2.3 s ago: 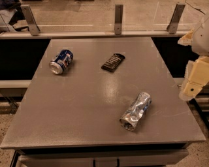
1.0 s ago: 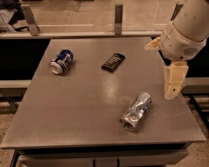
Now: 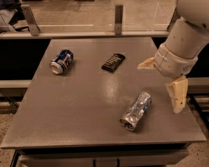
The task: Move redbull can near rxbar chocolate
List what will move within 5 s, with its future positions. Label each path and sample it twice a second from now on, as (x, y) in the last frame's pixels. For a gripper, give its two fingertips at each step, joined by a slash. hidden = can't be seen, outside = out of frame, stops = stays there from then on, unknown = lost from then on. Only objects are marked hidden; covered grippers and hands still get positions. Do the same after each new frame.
crushed silver Red Bull can: (136, 111) (136, 111) (136, 111) (136, 111) (136, 111) (137, 113) (139, 116) (139, 116) (139, 112) (141, 102) (147, 87)
robot gripper: (137, 68)/(177, 113) (134, 81)/(180, 122) (132, 85)/(180, 125) (130, 89)/(176, 126) (129, 93)/(171, 126) (131, 99)/(164, 124) (138, 106)/(154, 119) (137, 105)/(153, 118) (137, 101)/(153, 114) (139, 92)/(155, 105) (143, 78)/(159, 89)

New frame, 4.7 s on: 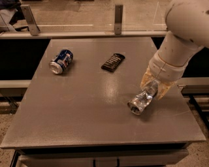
crushed silver Red Bull can: (144, 97) (147, 84) (146, 76) (144, 72) (142, 69) (139, 63) (134, 56) (132, 61) (131, 63) (131, 64) (129, 63)
robot gripper: (141, 87)/(158, 99) (143, 75)/(158, 87) (142, 67)/(156, 78) (141, 62)/(154, 74) (139, 59)/(151, 71) (136, 53)/(146, 65) (131, 46)/(141, 58) (129, 52)/(139, 63) (126, 48)/(140, 67) (123, 39)/(142, 69) (122, 36)/(143, 69)

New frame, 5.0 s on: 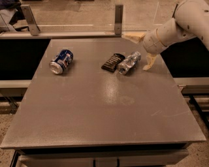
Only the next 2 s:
robot gripper: (122, 36)/(143, 69) (122, 36)/(144, 69) (123, 40)/(143, 69) (126, 38)/(147, 67) (134, 23)/(162, 63)

